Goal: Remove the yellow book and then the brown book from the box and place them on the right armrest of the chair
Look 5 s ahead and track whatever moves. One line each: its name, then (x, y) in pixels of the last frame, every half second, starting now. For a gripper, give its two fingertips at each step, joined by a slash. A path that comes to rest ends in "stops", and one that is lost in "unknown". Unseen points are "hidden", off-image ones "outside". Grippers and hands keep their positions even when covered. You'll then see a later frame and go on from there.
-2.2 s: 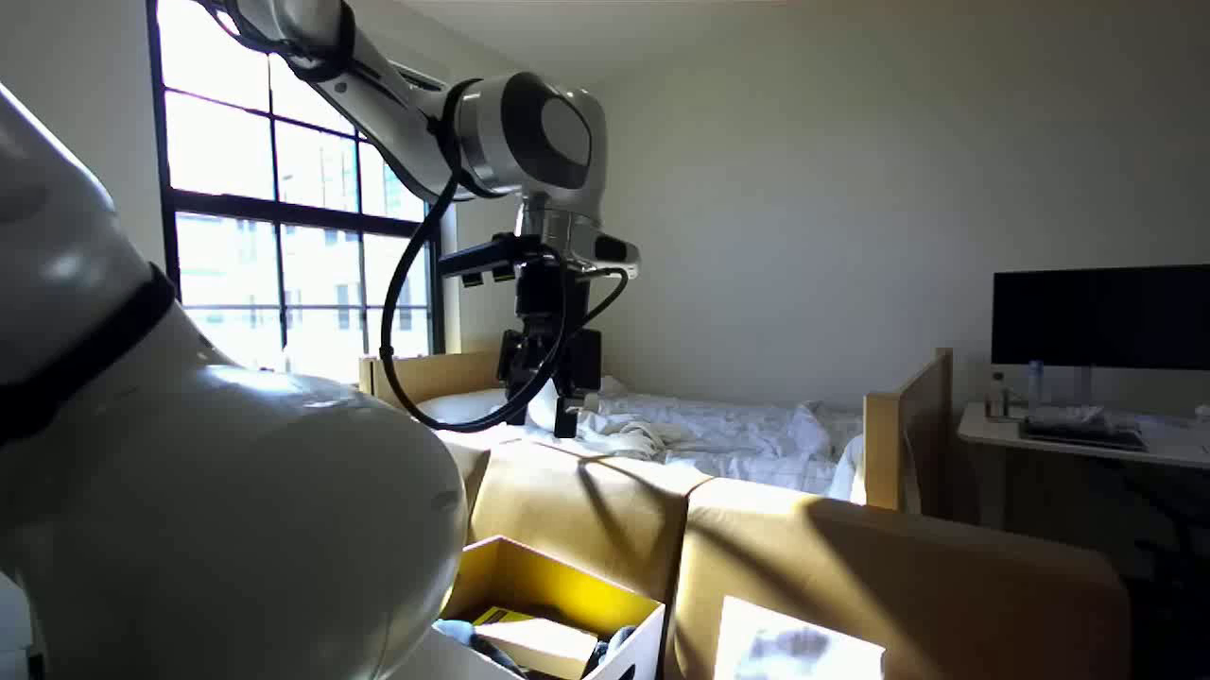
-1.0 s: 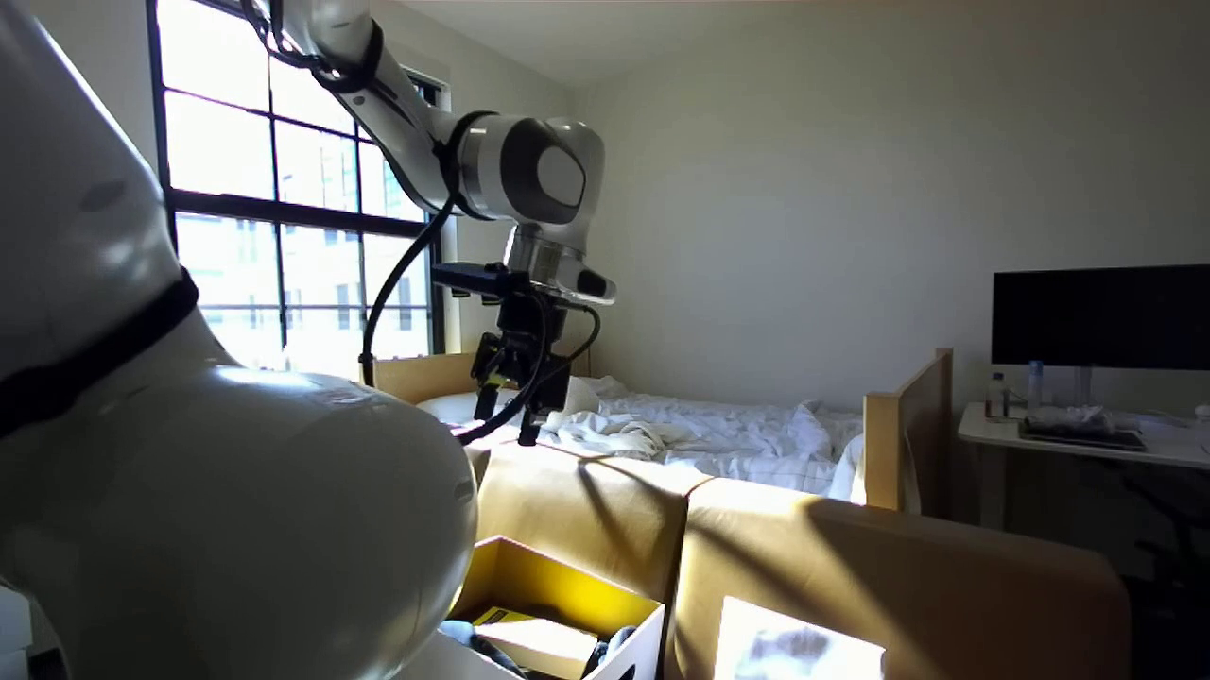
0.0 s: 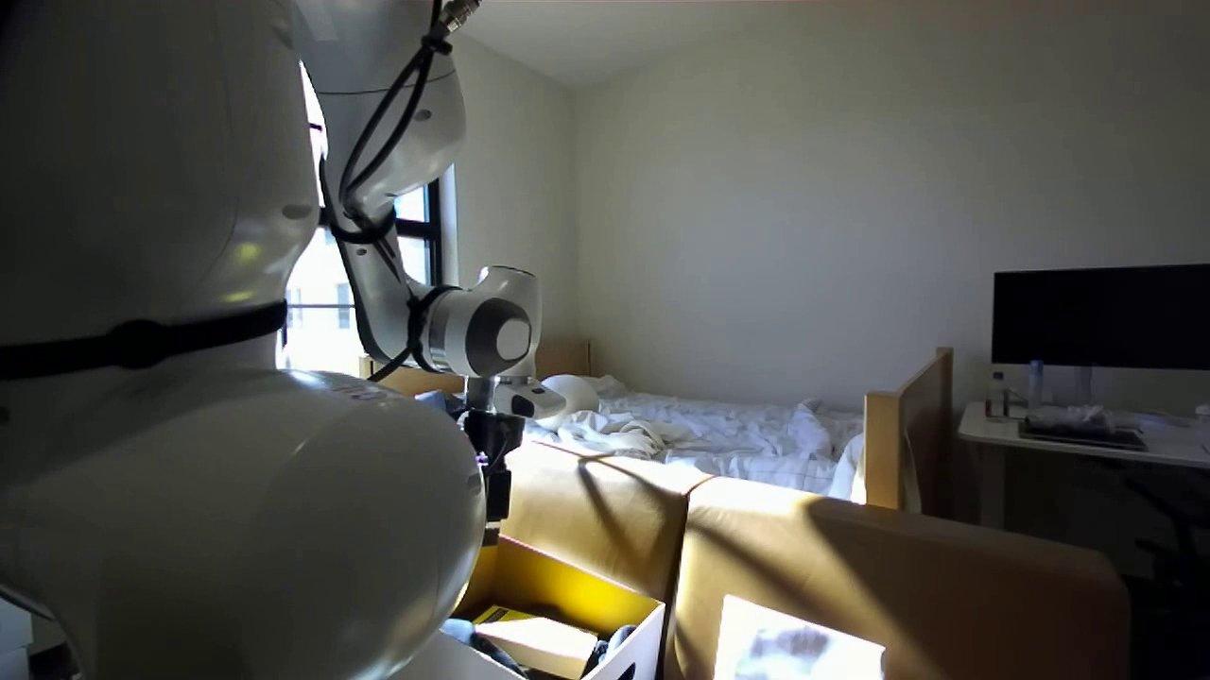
gripper: (488, 545)/(481, 515) (498, 547)/(491, 516) (543, 597)/(542, 560) (512, 666)/(524, 622) (544, 669)/(552, 622) outside/(542, 636) (524, 677)/(533, 633) outside/(555, 650) outside/(545, 650) outside/(552, 664) outside/(577, 649)

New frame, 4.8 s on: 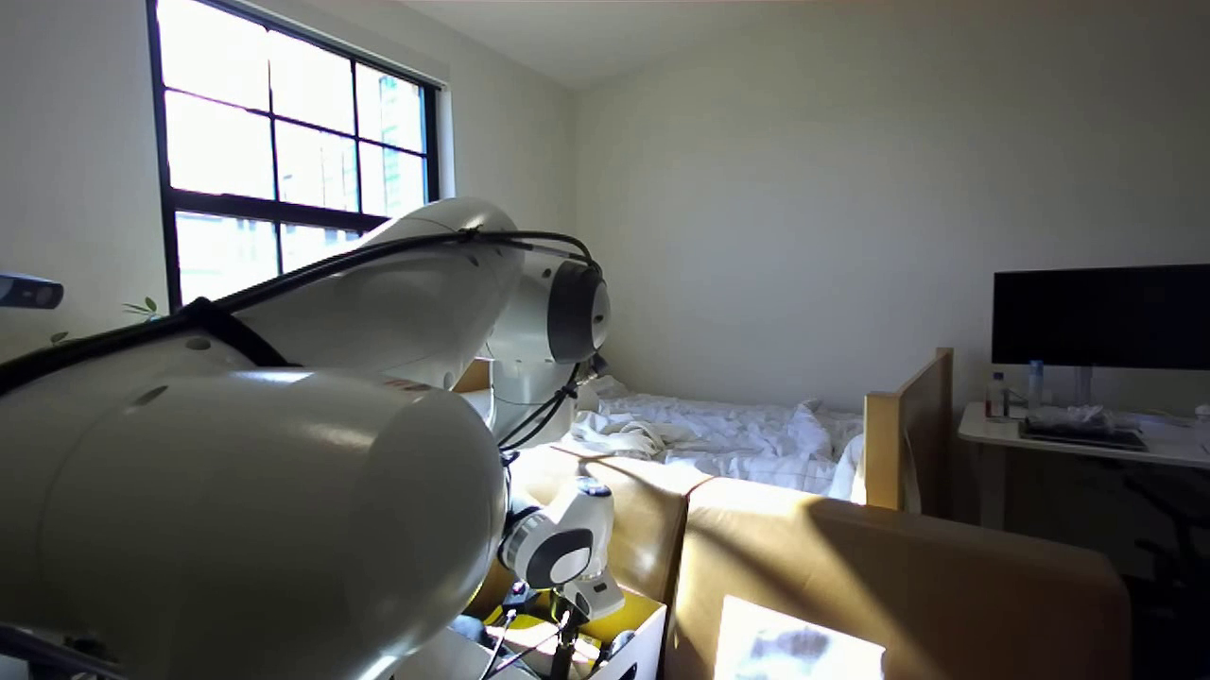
yellow book: (535, 644) (537, 634) (531, 610) (523, 584) (577, 551) (628, 520) (637, 529) (683, 540) (876, 557) (1038, 620) (1153, 672)
gripper: outside/(567, 649) (582, 662)/(587, 640) (575, 620)/(577, 603) (549, 595)/(548, 582) (612, 519)/(610, 510) (693, 506)/(689, 503) (706, 515)/(702, 513) (719, 515)/(717, 512) (925, 542)/(923, 536) (1196, 636)/(1197, 627) outside

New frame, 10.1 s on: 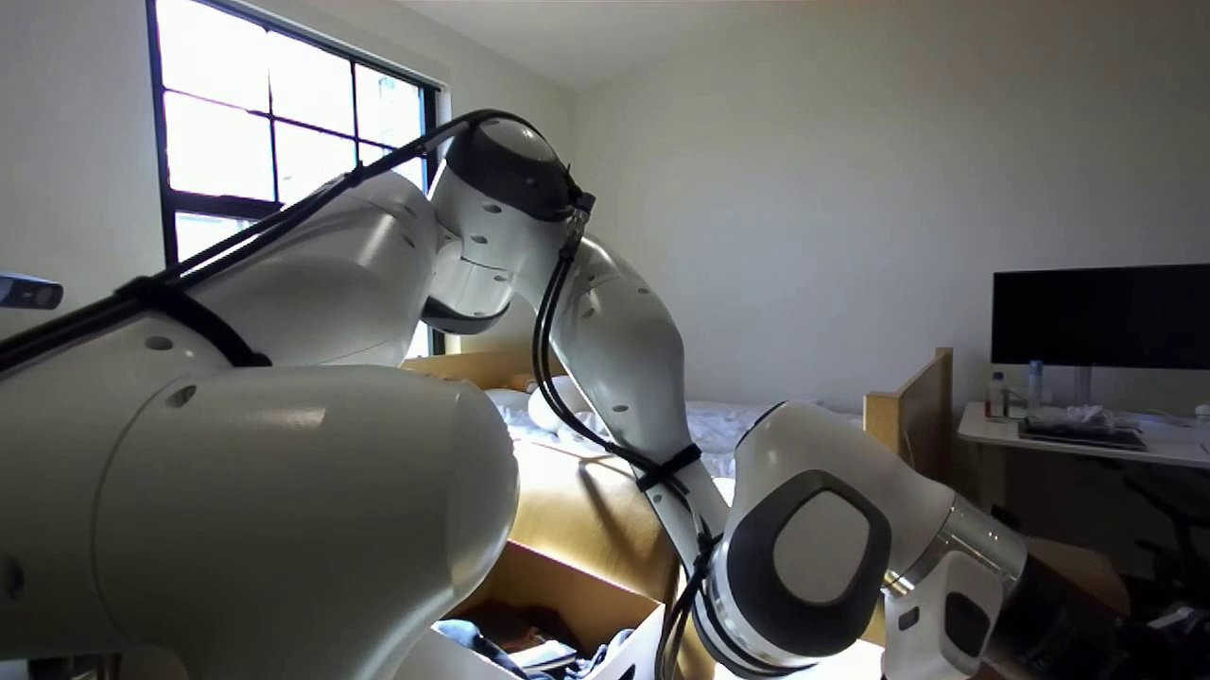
gripper: outside outside outside outside outside outside outside/(984, 666) outside/(1051, 590) (883, 632)/(866, 561) (650, 538)/(635, 492) (531, 509)/(513, 468)

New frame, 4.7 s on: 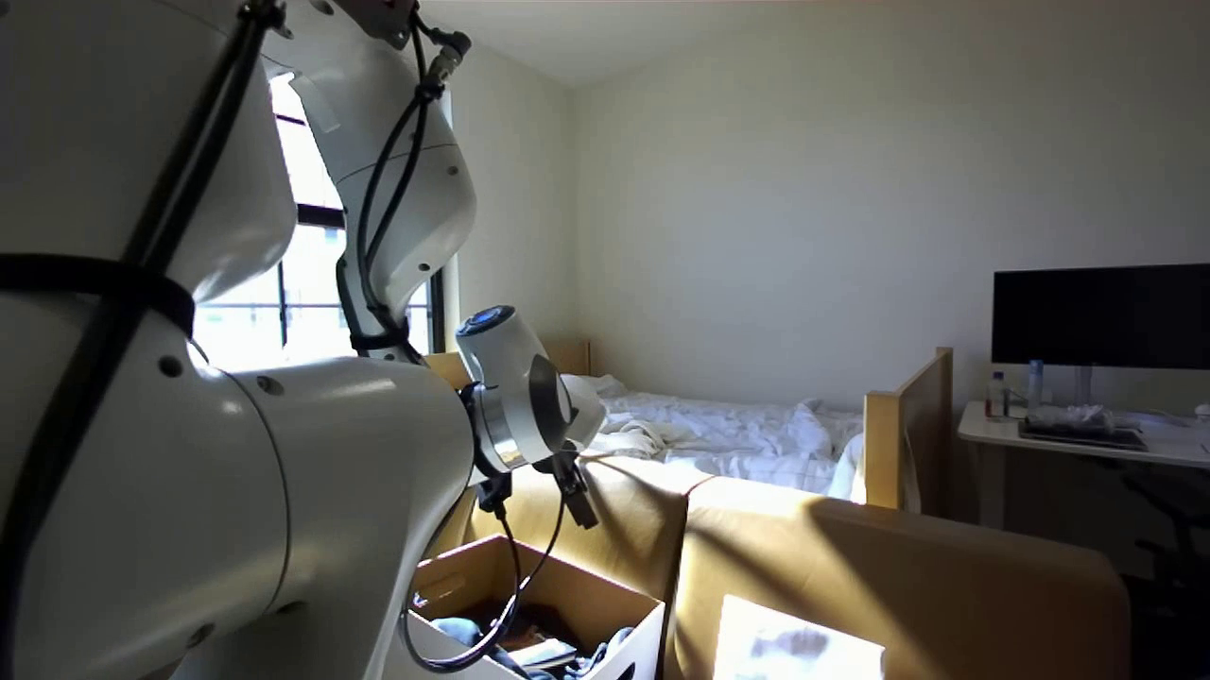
gripper: (588, 525)/(572, 482) (534, 507)/(516, 466) (498, 526)/(474, 487) (478, 528)/(447, 488) (495, 540)/(460, 507) (557, 540)/(507, 525) (530, 594)/(480, 576) (553, 613)/(503, 597) (529, 646)/(478, 628) (532, 666)/(484, 648) (547, 660)/(501, 643)

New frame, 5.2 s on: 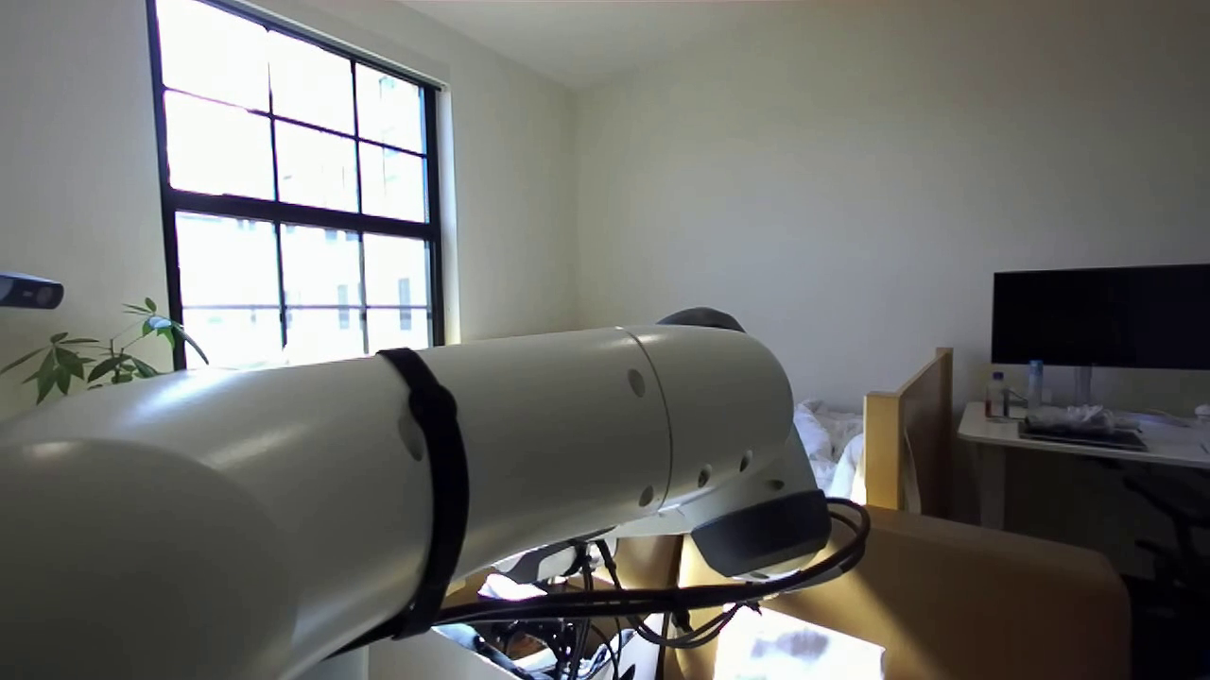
brown spiral-bound book: (524, 642) (524, 642) (524, 642) (520, 642) (510, 637) (494, 621) (475, 589) (483, 529) (612, 456) (702, 388) (760, 355)
gripper: (554, 675)/(508, 658) (552, 677)/(507, 655) (537, 678)/(504, 658) (534, 652)/(522, 645) (519, 619)/(516, 617) (525, 613)/(520, 612) (511, 556)/(507, 556) (498, 479)/(494, 478) (623, 405)/(620, 405) (705, 333)/(700, 333) (755, 288)/(751, 288)

